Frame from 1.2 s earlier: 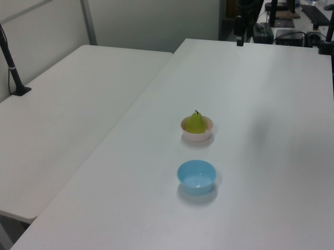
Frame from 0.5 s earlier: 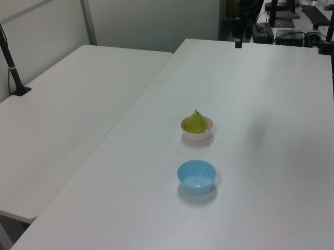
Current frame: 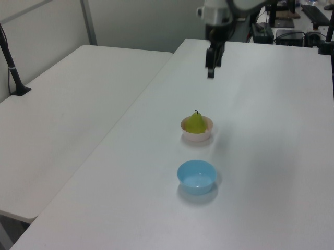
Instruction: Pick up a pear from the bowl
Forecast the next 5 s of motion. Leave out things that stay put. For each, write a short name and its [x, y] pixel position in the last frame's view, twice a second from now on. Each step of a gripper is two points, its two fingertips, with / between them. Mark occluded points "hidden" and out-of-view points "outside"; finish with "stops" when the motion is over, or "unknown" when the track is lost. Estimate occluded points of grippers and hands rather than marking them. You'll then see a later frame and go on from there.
green pear: [196, 125] [196, 125] [196, 125] [196, 125] [195, 116] [200, 82] [215, 62] [215, 85] [215, 93] [218, 98] [218, 98]
gripper: [218, 68]/[211, 78] [205, 101]/[200, 113] [202, 116]/[198, 128] [199, 121]/[196, 131] [196, 115]/[193, 125] [205, 76]/[200, 84] [223, 55]/[219, 62] [218, 85]/[215, 92] [218, 88]/[214, 97] [216, 80]/[210, 92] [230, 50]/[222, 61]

